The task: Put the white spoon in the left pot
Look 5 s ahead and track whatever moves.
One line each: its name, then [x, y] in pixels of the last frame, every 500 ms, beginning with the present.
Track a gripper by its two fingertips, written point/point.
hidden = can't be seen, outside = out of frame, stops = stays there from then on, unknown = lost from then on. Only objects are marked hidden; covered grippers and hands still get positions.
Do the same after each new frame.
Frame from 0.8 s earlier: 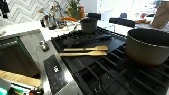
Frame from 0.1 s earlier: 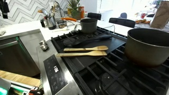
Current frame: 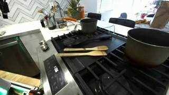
white spoon: [62, 30] [62, 30] [62, 30] [62, 30] [62, 30] [62, 30] [62, 30] [62, 30] [61, 29] [58, 24] [56, 19]
gripper: [6, 19]/outside [19, 21]/[15, 18] [36, 25]/[34, 22] [44, 27]/[44, 25] [45, 27]/[45, 25] [51, 28]/[51, 26] [53, 30]/[53, 28] [55, 31]/[55, 30] [56, 31]/[56, 30] [52, 27]/[53, 27] [48, 20]/[49, 20]

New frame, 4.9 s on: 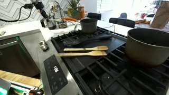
white spoon: [56, 20] [58, 17] [59, 14] [62, 11] [72, 10] [80, 12] [87, 17] [89, 19] [88, 22] [87, 24] [87, 24]
gripper: [49, 22]/[49, 22] [49, 16]/[49, 15] [49, 15]/[49, 15] [53, 13]/[54, 12] [63, 11]/[64, 10] [72, 12]/[73, 11] [79, 16]/[80, 14] [81, 17]/[82, 15] [80, 19]/[81, 18] [78, 18]/[81, 16] [68, 13]/[71, 10]

